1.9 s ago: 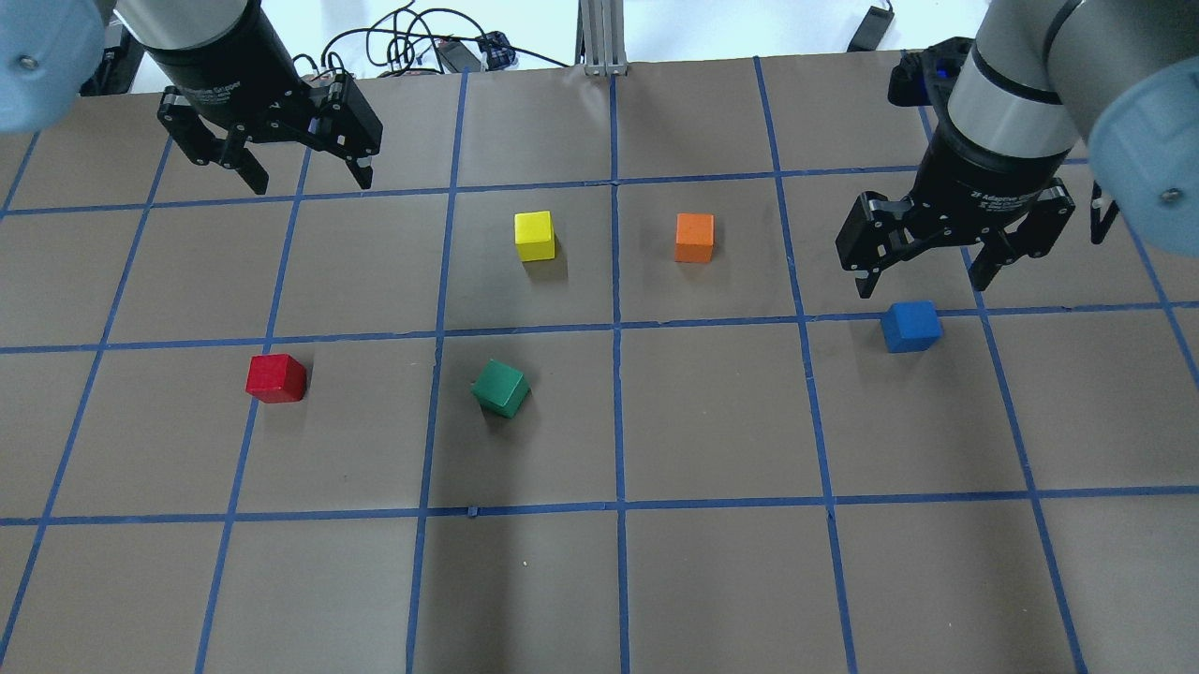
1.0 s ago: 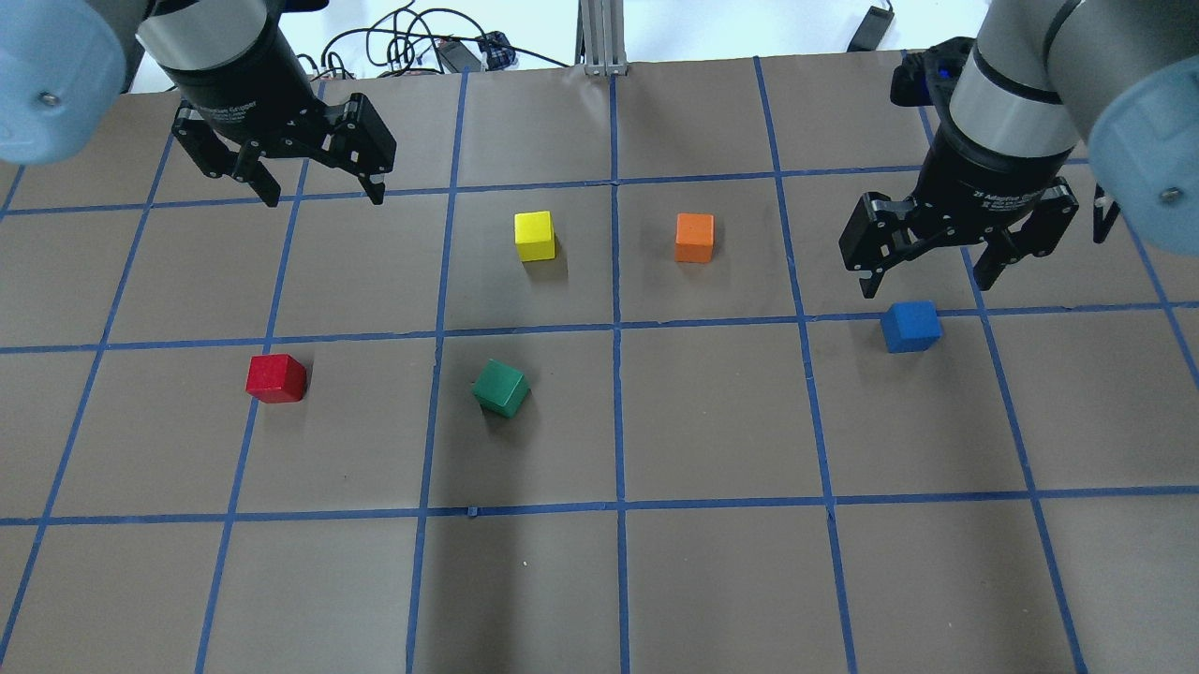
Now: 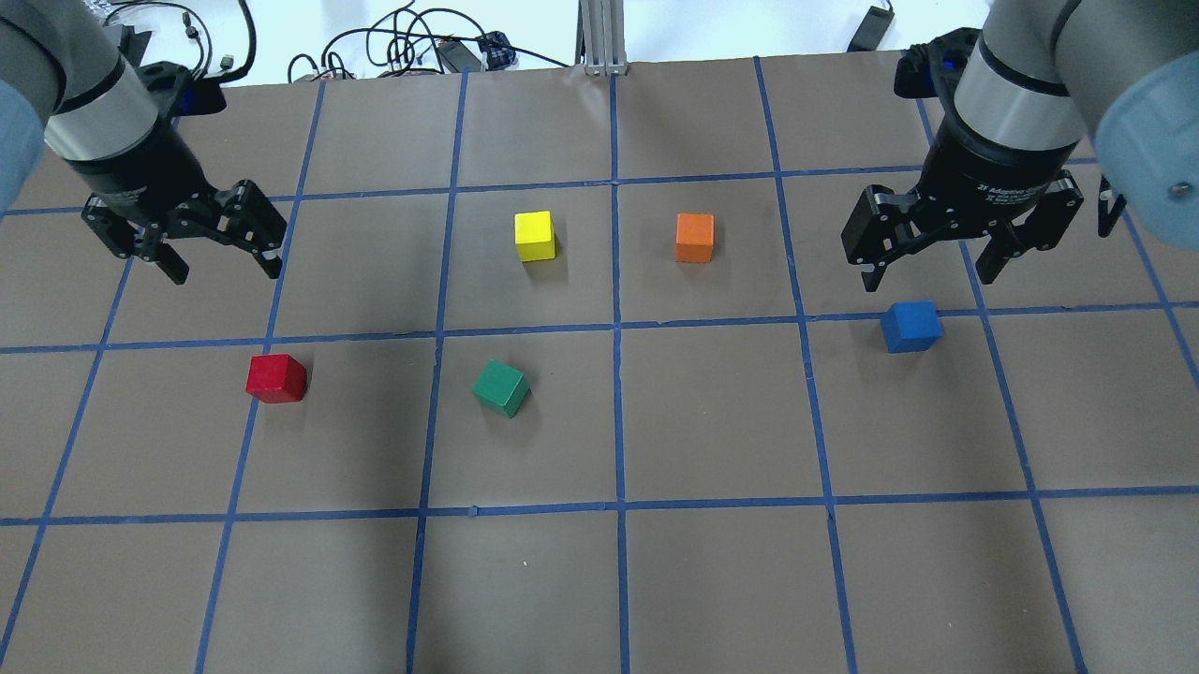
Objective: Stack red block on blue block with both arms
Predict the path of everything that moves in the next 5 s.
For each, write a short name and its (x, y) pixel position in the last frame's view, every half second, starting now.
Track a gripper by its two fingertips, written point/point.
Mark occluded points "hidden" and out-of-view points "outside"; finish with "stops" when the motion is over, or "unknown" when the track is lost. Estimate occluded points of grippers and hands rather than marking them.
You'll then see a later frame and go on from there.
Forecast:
red block: (277, 378) (277, 378) (277, 378) (274, 375) (281, 358) (356, 278) (493, 243) (574, 278) (617, 303) (616, 299) (613, 294)
robot's left gripper: (188, 278)/(274, 273) (190, 332)/(261, 331) (231, 373)/(295, 375) (251, 381)/(302, 385) (256, 365)/(292, 368) (310, 277)/(349, 278) (476, 246)/(518, 246) (571, 283)/(611, 282) (602, 311)/(640, 310) (596, 304)/(633, 304) (575, 279)/(639, 277)
robot's right gripper: (871, 283)/(977, 276) (871, 283)/(976, 277) (869, 282)/(974, 275) (870, 286)/(975, 279) (870, 286)/(976, 280) (871, 286)/(977, 279) (871, 285)/(977, 278) (865, 282)/(970, 278) (885, 270)/(990, 270) (891, 265)/(996, 268) (866, 286)/(961, 290)

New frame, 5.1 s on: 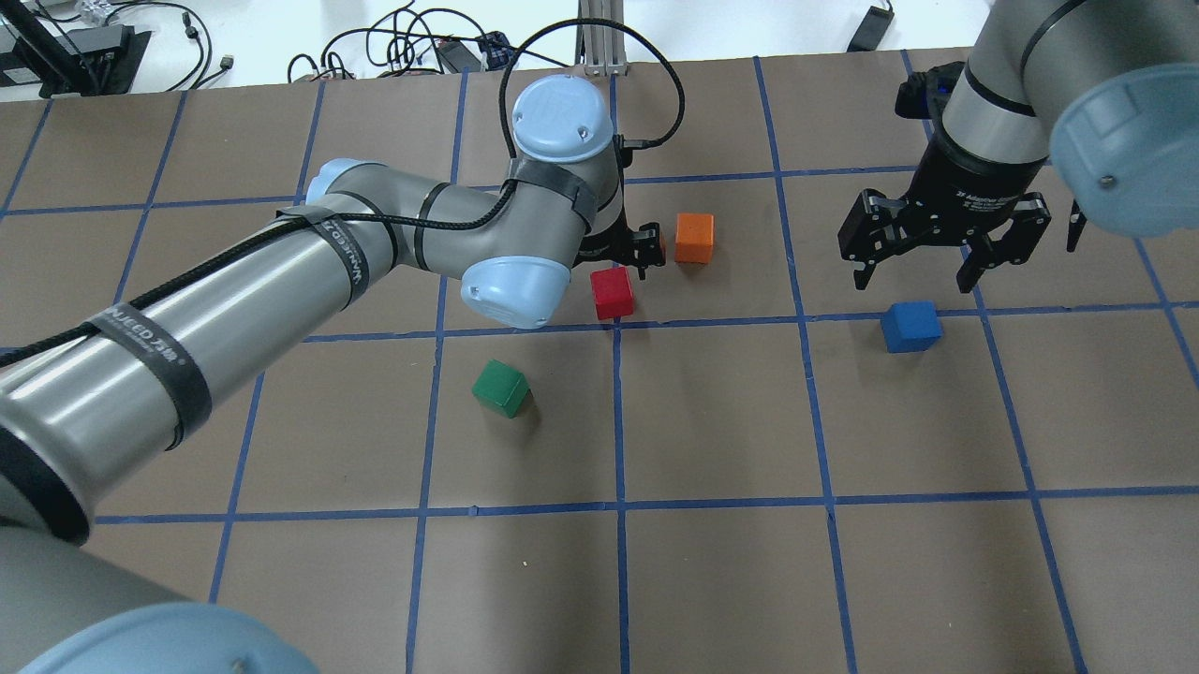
red block: (613, 294) (613, 294) (613, 294) (613, 294) (613, 294) (613, 294) (613, 293) (614, 292) (629, 268) (700, 220) (805, 196)
robot's left gripper: (571, 274)/(639, 271) (501, 234)/(578, 233) (341, 229)/(430, 234) (283, 220)/(376, 221) (271, 202)/(365, 203) (269, 203)/(364, 203) stops
robot's right gripper: (862, 284)/(957, 287) (805, 265)/(892, 262) (718, 261)/(797, 253) (655, 270)/(727, 260) (612, 261)/(682, 256) (582, 269)/(648, 269) (583, 289)/(647, 288) (593, 297)/(638, 297) (601, 280)/(639, 280) (669, 225)/(712, 230) (785, 188)/(830, 197)

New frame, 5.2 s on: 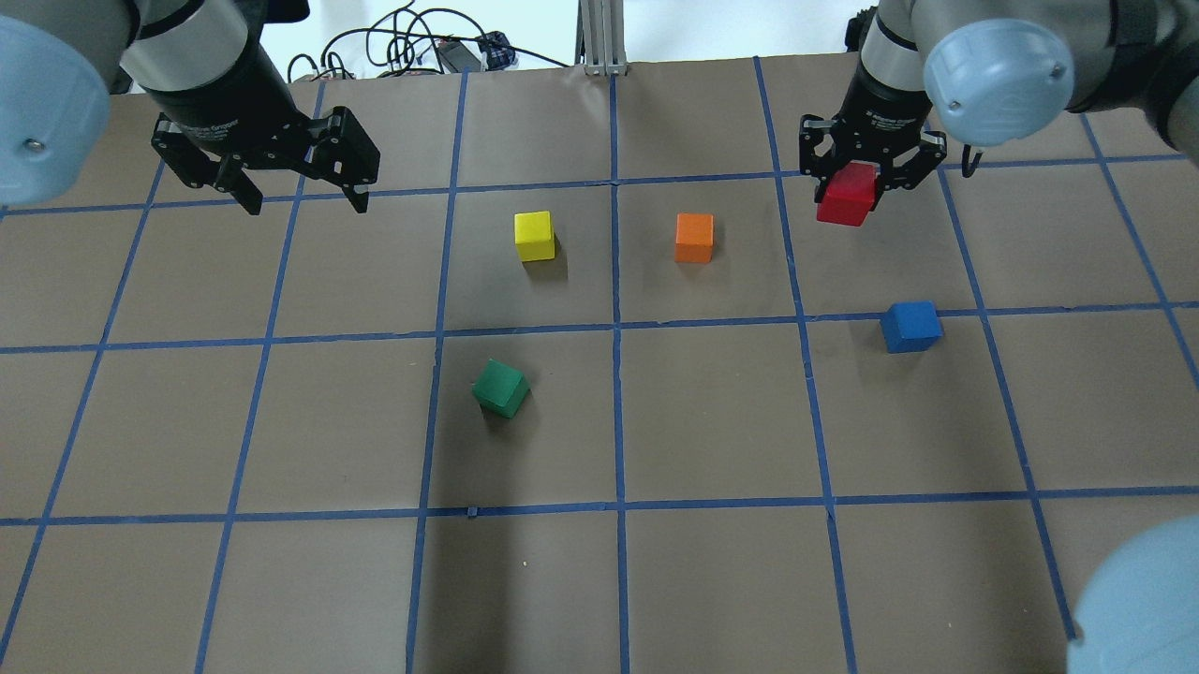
red block: (849, 193) (896, 238) (940, 280) (935, 289) (930, 296) stops
robot's right gripper: (821, 197)/(867, 204) (888, 240)/(935, 242) (916, 284)/(959, 280) (910, 297)/(951, 289) (907, 302)/(947, 296) (906, 304)/(947, 300) (910, 308)/(952, 304) (908, 308)/(949, 304) (907, 311)/(949, 306) (897, 306)/(968, 299) (921, 272)/(1000, 267)

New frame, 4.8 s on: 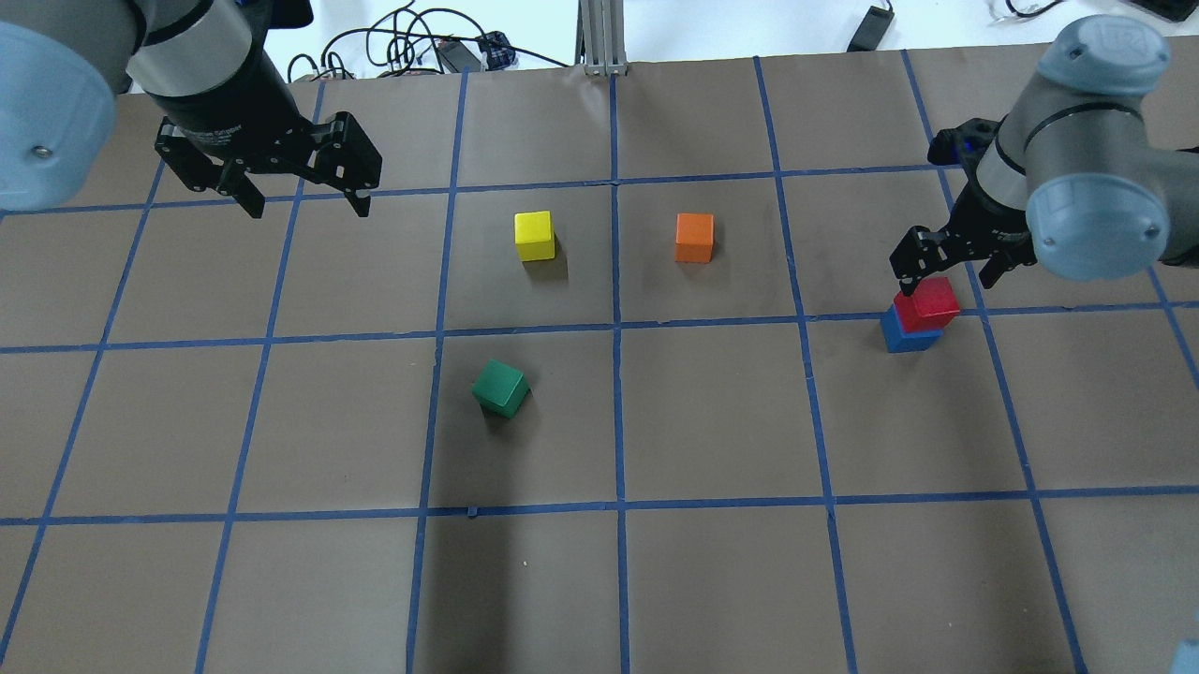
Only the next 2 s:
robot's right gripper: (908, 289)/(982, 282) (935, 248)/(1024, 249) (874, 250)/(970, 250) (871, 236)/(971, 236) (872, 233)/(975, 234)

